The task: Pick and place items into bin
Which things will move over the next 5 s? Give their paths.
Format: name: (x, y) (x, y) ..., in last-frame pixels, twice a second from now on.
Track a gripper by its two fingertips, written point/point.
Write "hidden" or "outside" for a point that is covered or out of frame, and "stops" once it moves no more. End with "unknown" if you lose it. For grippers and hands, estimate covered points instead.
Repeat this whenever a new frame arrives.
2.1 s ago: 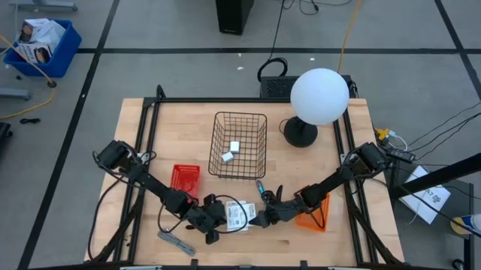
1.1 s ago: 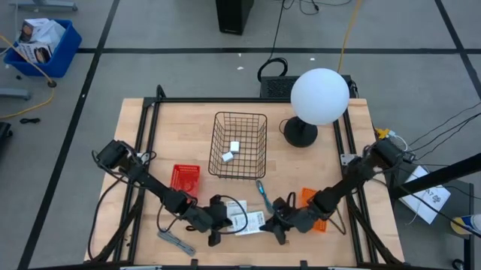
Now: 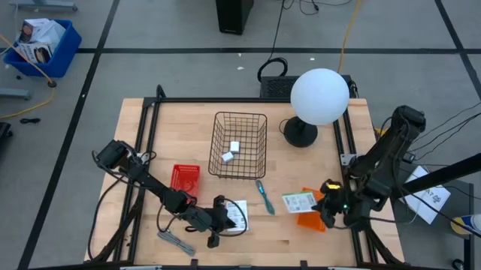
white and green printed packet: (299, 202) (321, 199) (320, 208) (317, 216) (315, 219) stops
robot's left gripper: (236, 225)/(236, 227) (237, 225)/(236, 227) (237, 225)/(236, 227) (236, 225)/(236, 227) (236, 225)/(236, 227) (236, 225)/(236, 227) (234, 226)/(234, 228) (229, 225)/(229, 227) (225, 216)/(226, 217) (229, 218)/(229, 219) (231, 217)/(231, 218)
robot's right gripper: (313, 207)/(313, 206) (337, 196)/(338, 194) (335, 211)/(335, 209) (326, 219)/(327, 217) (326, 224)/(329, 216) (329, 217)/(332, 211) (286, 226)/(285, 220) (248, 248)/(244, 243) (243, 231)/(243, 227) (249, 220)/(251, 217) (250, 220)/(251, 218)

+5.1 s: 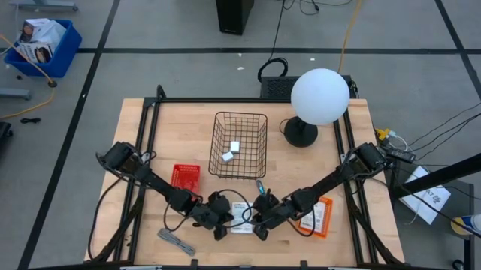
robot's left gripper: (230, 217)/(230, 218) (229, 217)/(229, 218) (228, 216)/(228, 217) (228, 216)/(228, 216) (233, 217)/(233, 218) (240, 211)/(240, 211) (240, 202)/(240, 203) (237, 200)/(238, 201) (237, 200)/(237, 200) (236, 201)/(236, 201) (236, 204)/(236, 205)
robot's right gripper: (250, 221)/(251, 218) (248, 225)/(249, 221) (247, 232)/(248, 228) (248, 226)/(249, 222) (253, 222)/(253, 222) (262, 218)/(262, 218) (259, 233)/(259, 232) (256, 241)/(254, 232) (256, 231)/(254, 222) (256, 222)/(254, 215) (250, 228)/(249, 223)

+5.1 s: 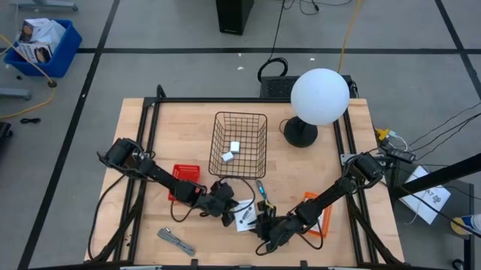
white and green printed packet: (246, 215) (245, 220) (245, 220) (247, 221) (242, 225) (240, 225) (239, 225) (240, 220) (240, 216) (238, 211) (236, 206)
robot's left gripper: (236, 205)/(236, 205) (238, 215)/(238, 215) (232, 223)/(232, 223) (234, 219)/(234, 219) (235, 219)/(235, 219) (235, 218)/(236, 219) (236, 217)/(237, 217) (239, 214)/(239, 215) (239, 215)/(239, 215) (238, 213)/(238, 214) (233, 206)/(233, 207)
robot's right gripper: (249, 230)/(248, 225) (250, 233)/(250, 233) (259, 218)/(259, 218) (257, 218)/(257, 218) (249, 221)/(249, 221) (246, 219)/(246, 219) (246, 218)/(246, 218) (242, 215)/(242, 215) (243, 215)/(243, 215) (243, 216)/(243, 216) (244, 212)/(244, 212)

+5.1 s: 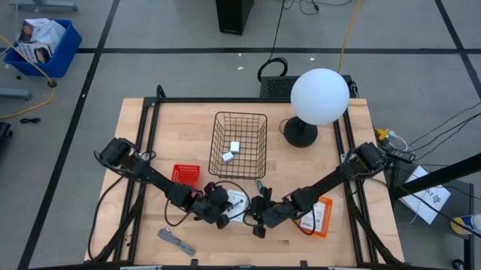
white and green printed packet: (235, 205) (234, 210) (232, 210) (233, 214) (234, 218) stops
robot's left gripper: (232, 204)/(232, 205) (238, 218)/(238, 218) (224, 207)/(224, 207) (225, 208)/(225, 208) (228, 215)/(229, 215) (227, 216)/(228, 216) (228, 216)/(228, 217) (232, 219)/(232, 220) stops
robot's right gripper: (244, 212)/(244, 212) (247, 216)/(247, 216) (246, 217)/(246, 217) (241, 217)/(241, 217) (237, 223)/(237, 223) (235, 222)/(235, 222) (234, 220)/(234, 220) (235, 216)/(235, 216) (236, 218)/(236, 218) (237, 221)/(237, 221) (238, 226)/(238, 226)

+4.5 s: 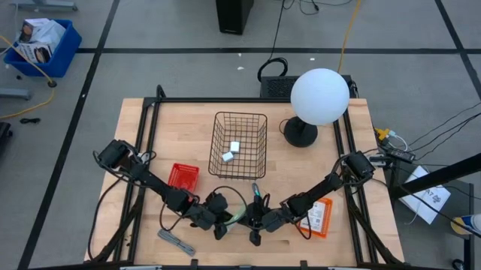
white and green printed packet: (235, 218) (235, 219) (235, 219) (235, 219) (235, 219) (235, 220) (243, 225) (279, 222) (304, 219) (310, 219) (317, 220)
robot's left gripper: (234, 218)/(234, 219) (234, 218)/(234, 219) (234, 218)/(234, 219) (230, 214)/(231, 215) (228, 208)/(228, 209) stops
robot's right gripper: (237, 221)/(237, 221) (238, 226)/(238, 226) (238, 240)/(238, 240) (242, 240)/(239, 232) (244, 217)/(240, 207) (243, 218)/(239, 209) (246, 223)/(246, 222) (284, 219)/(284, 217) (329, 211)/(329, 209) (329, 217)/(330, 216) (323, 215)/(324, 214)

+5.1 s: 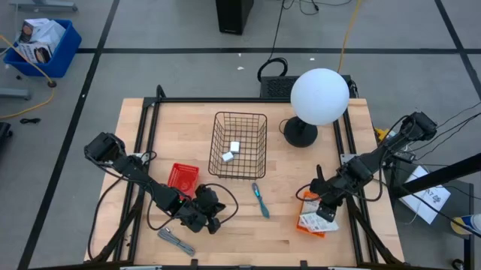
teal utility cutter: (260, 200) (260, 200) (260, 200) (260, 200) (260, 200) (260, 200) (260, 200) (260, 200) (260, 200) (260, 200) (253, 208)
robot's right gripper: (323, 215)/(323, 213) (319, 216)/(320, 211) (315, 213)/(315, 201) (300, 216)/(289, 201) (296, 219)/(281, 203) (264, 216)/(258, 201) (260, 217)/(262, 208) (267, 210)/(272, 201) (266, 214)/(270, 204) (266, 213)/(270, 204) (265, 213)/(266, 212)

